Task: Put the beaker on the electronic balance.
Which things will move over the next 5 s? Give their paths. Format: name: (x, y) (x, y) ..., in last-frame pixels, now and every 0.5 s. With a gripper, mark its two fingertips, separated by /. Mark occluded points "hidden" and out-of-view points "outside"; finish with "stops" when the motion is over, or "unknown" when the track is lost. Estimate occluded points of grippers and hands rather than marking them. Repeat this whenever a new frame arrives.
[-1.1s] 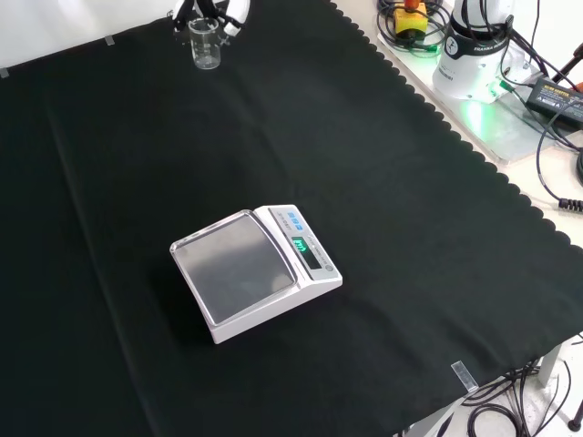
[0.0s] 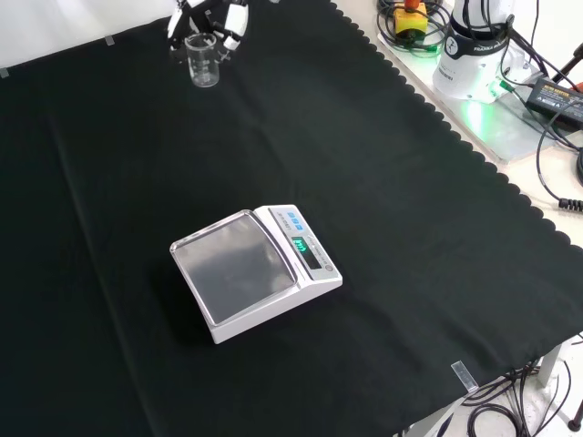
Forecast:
clear glass beaker: (203, 60) (196, 101) (188, 141) (194, 175) (210, 204) (223, 220) (232, 234) (228, 242) stops
robot gripper: (179, 57)/(223, 56) (171, 101)/(217, 96) (163, 144)/(210, 136) (169, 181)/(218, 170) (186, 214)/(234, 201) (199, 230)/(246, 216) (209, 245)/(254, 230) (206, 252)/(250, 239) (200, 257)/(244, 245) (201, 260)/(244, 247) (204, 258)/(248, 248)

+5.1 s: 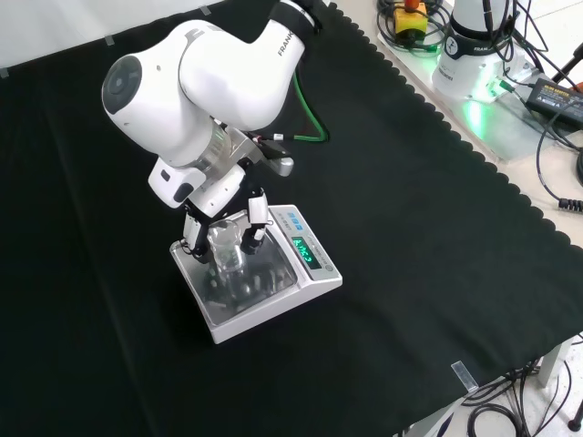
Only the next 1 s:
robot gripper: (204, 258)/(249, 248) (194, 253)/(256, 244) (193, 228)/(264, 221)

